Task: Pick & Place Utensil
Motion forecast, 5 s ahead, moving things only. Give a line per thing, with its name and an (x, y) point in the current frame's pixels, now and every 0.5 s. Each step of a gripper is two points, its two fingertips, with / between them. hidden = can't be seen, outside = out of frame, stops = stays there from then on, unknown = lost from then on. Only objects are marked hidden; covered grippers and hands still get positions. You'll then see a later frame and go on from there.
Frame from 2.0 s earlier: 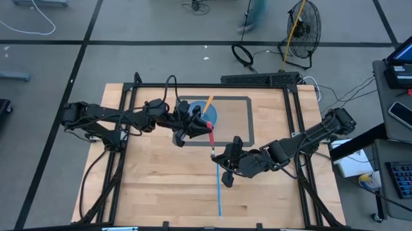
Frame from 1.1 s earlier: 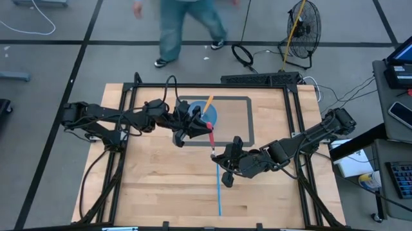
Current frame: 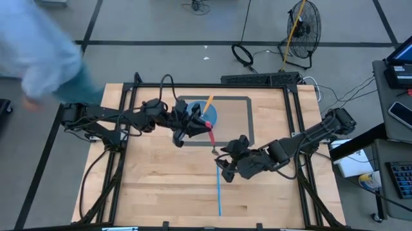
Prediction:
pink-handled fork: (212, 138) (213, 120) (207, 110) (199, 107) (199, 110) (199, 111) (204, 113) stops
robot's left gripper: (212, 127)/(211, 129) (212, 109)/(212, 110) (207, 95)/(207, 95) (199, 95)/(199, 95) (201, 100)/(202, 100) (200, 98)/(201, 98) (200, 97)/(202, 99) (205, 97)/(207, 100) (203, 104)/(204, 109) (200, 122)/(199, 127) (199, 134)/(198, 140)
robot's right gripper: (215, 159)/(220, 150) (218, 160)/(225, 149) (224, 159)/(230, 148) (231, 149)/(237, 137) (236, 145)/(242, 133) (237, 145)/(243, 133) (237, 145)/(243, 133) (242, 147)/(248, 135) (256, 147)/(261, 135) (258, 156)/(261, 145) (254, 156)/(257, 148)

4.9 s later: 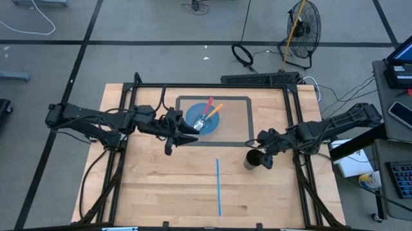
black cup: (254, 159) (254, 159) (255, 159) (254, 160) (253, 160) (251, 162) (248, 154) (245, 140) (245, 120) (246, 101) (236, 107)
robot's right gripper: (254, 157)/(257, 149) (255, 154)/(257, 149) (255, 153)/(256, 150) (256, 152)/(256, 152) (255, 152)/(255, 152) (253, 154)/(253, 154) (251, 147)/(251, 147) (250, 131)/(250, 131) (252, 110)/(252, 110) (254, 93)/(254, 92) (240, 99)/(240, 99)

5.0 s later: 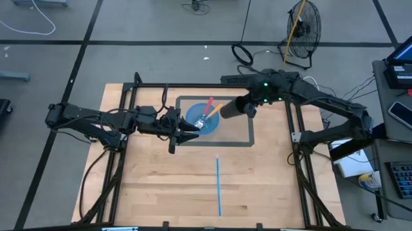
black cup: (236, 107) (234, 105) (235, 108) (233, 111) (230, 113) stops
robot's right gripper: (240, 99)/(240, 99) (236, 97)/(236, 97) (239, 100)/(239, 99) (233, 106)/(233, 106) (231, 107)/(231, 106) (232, 109)/(232, 108) (232, 109)/(232, 108) (230, 108)/(230, 108) (232, 111)/(233, 110) stops

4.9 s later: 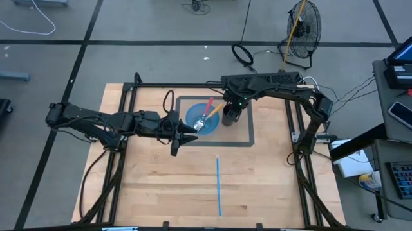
robot's left gripper: (197, 132)/(198, 138) (197, 131)/(198, 137) (197, 131)/(198, 137) (197, 133)/(198, 139) (201, 157)/(199, 162) (206, 171)/(205, 177) (216, 160)/(215, 165) (216, 158)/(214, 164) (201, 157)/(200, 162) (189, 145)/(188, 152) (176, 131)/(175, 138)
robot's right gripper: (232, 112)/(234, 108) (232, 111)/(235, 105) (235, 109)/(240, 101) (241, 108)/(246, 99) (248, 134)/(250, 124) (247, 157)/(247, 149) (249, 157)/(249, 149) (248, 157)/(249, 149) (237, 166)/(237, 157) (219, 165)/(223, 158) (215, 166)/(223, 161)

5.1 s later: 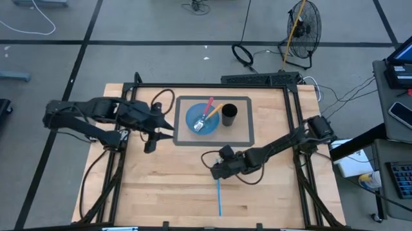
blue straw: (218, 187) (218, 187) (218, 187) (218, 187) (218, 187) (218, 187) (218, 187) (218, 187) (233, 182) (237, 180) (238, 174)
robot's right gripper: (214, 166)/(222, 162) (216, 165)/(223, 162) (216, 166)/(222, 164) (214, 162)/(220, 159) (207, 167)/(212, 164) (212, 162)/(217, 159) (215, 163)/(220, 160) (218, 168)/(223, 165) (224, 166)/(225, 166) (224, 165)/(225, 165) (222, 161)/(222, 161)

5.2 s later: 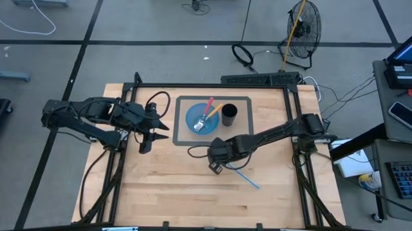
blue straw: (238, 171) (230, 155) (229, 141) (227, 128) (226, 116) (223, 105) (226, 95) (230, 95) (235, 95) (237, 97) (235, 100)
robot's left gripper: (169, 130)/(168, 137) (172, 126)/(172, 133) (178, 118)/(179, 125) (178, 117)/(179, 124) (177, 114)/(179, 121) stops
robot's right gripper: (220, 158)/(220, 158) (215, 141)/(215, 141) (214, 124)/(214, 124) (214, 117)/(214, 117) (219, 105)/(219, 105) (217, 93)/(217, 93) (221, 78)/(221, 78) (227, 72)/(227, 72) (239, 80)/(239, 80) (240, 84)/(240, 84) (237, 88)/(237, 88)

